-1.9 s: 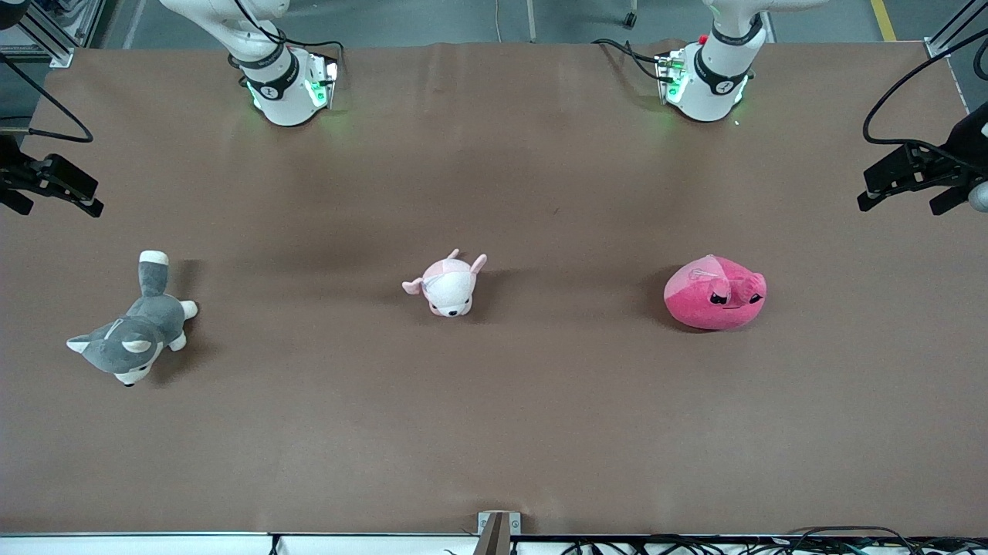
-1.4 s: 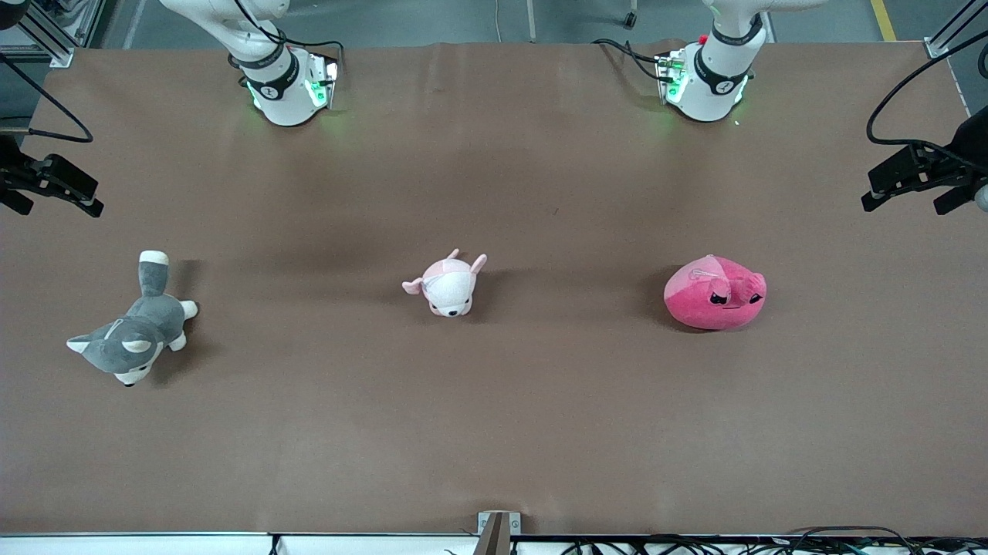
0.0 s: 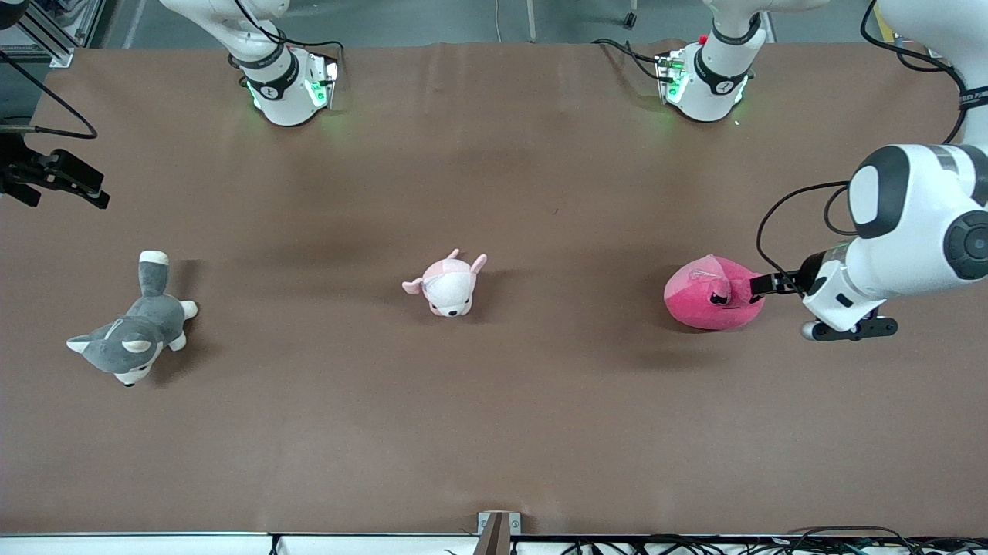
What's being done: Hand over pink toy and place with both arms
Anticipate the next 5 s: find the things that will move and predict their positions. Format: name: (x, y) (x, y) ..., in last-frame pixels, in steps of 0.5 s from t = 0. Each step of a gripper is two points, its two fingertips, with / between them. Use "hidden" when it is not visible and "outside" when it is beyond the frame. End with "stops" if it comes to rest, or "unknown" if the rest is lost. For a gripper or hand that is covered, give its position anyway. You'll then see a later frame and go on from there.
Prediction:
bright pink round plush toy: (715, 293) (715, 293) (712, 293) (690, 284) (624, 255) (496, 228) (422, 214) (404, 206) stops
robot's left gripper: (756, 289)/(803, 285) (740, 293)/(771, 289) (745, 292)/(752, 291) (726, 283)/(732, 282) (659, 239)/(665, 238) (509, 196)/(515, 196) (420, 180)/(426, 181) (402, 173)/(408, 174) (401, 179)/(408, 180) stops
robot's right gripper: (40, 201)/(104, 203) (97, 211)/(159, 207) (109, 215)/(169, 210) (170, 209)/(212, 199) (214, 217)/(241, 206) (237, 214)/(258, 202) (268, 217)/(291, 205) (300, 208)/(329, 194) (315, 198)/(346, 182) (331, 186)/(364, 167) (336, 183)/(370, 164)

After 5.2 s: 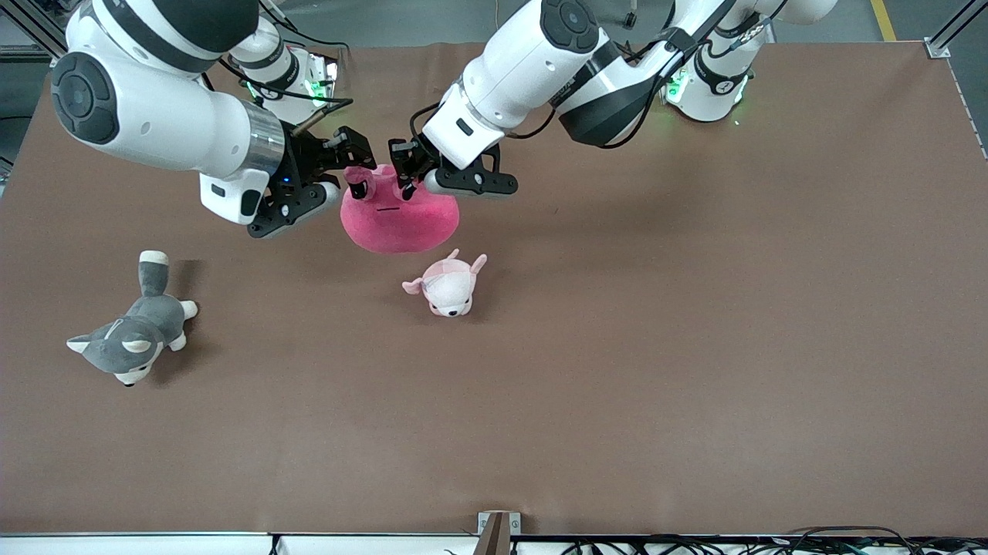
bright pink round plush toy: (400, 211) (400, 212) (401, 212) (402, 213) (402, 213) (403, 213) (385, 216) (320, 241) (273, 270) (268, 294) (284, 308)
robot's left gripper: (400, 182)/(406, 182) (400, 182)/(406, 182) (400, 183)/(406, 183) (401, 183)/(406, 183) (401, 183)/(406, 183) (400, 183)/(406, 183) (389, 185)/(432, 191) (508, 217)/(564, 218) (750, 226)/(809, 221) (851, 217)/(913, 213) (858, 192)/(922, 189)
robot's right gripper: (339, 182)/(373, 163) (340, 183)/(373, 164) (342, 184)/(373, 166) (345, 185)/(373, 170) (351, 183)/(370, 173) (358, 176)/(362, 174) (354, 177)/(358, 174) (273, 209)/(276, 206) (230, 227)/(233, 224) (229, 267)/(230, 264) (241, 281)/(242, 277)

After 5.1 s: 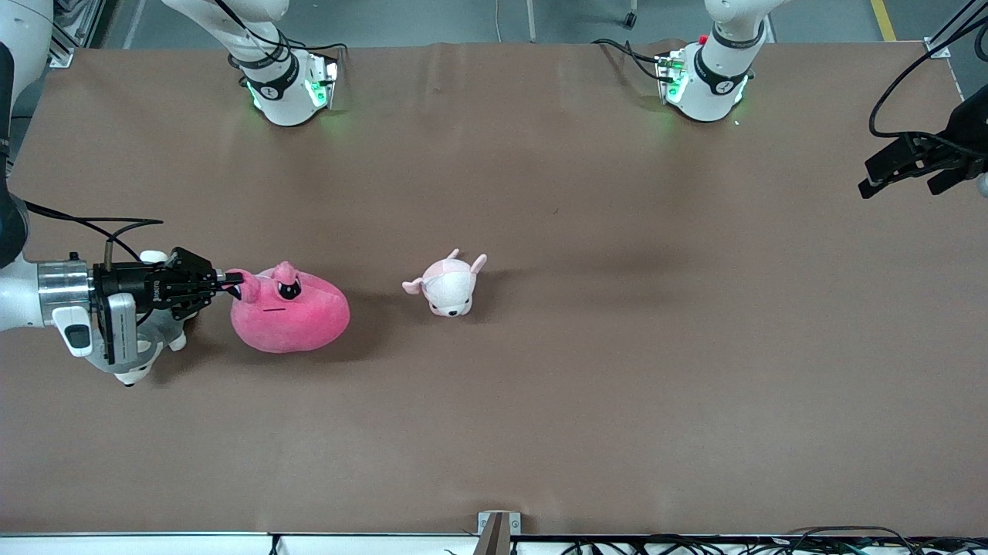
bright pink round plush toy: (289, 310) (263, 315) (263, 310) (282, 301) (295, 302) stops
robot's right gripper: (242, 282)/(243, 278) (236, 291)/(237, 288) (229, 292)/(232, 290) (246, 283)/(248, 281) (262, 285)/(264, 283) (253, 294)/(268, 285) (178, 293)/(215, 289) (83, 294)/(136, 287) (54, 263)/(112, 269) (22, 248)/(86, 251) (35, 242)/(97, 245)

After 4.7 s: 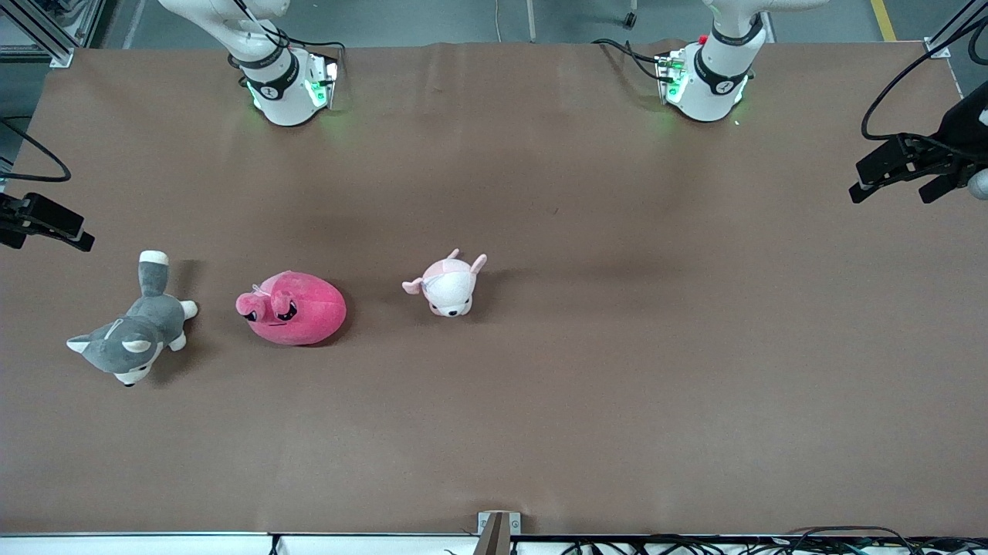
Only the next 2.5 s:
robot's right gripper: (24, 243)/(88, 245) (40, 233)/(101, 236) (41, 220)/(104, 220) (37, 219)/(100, 219) stops

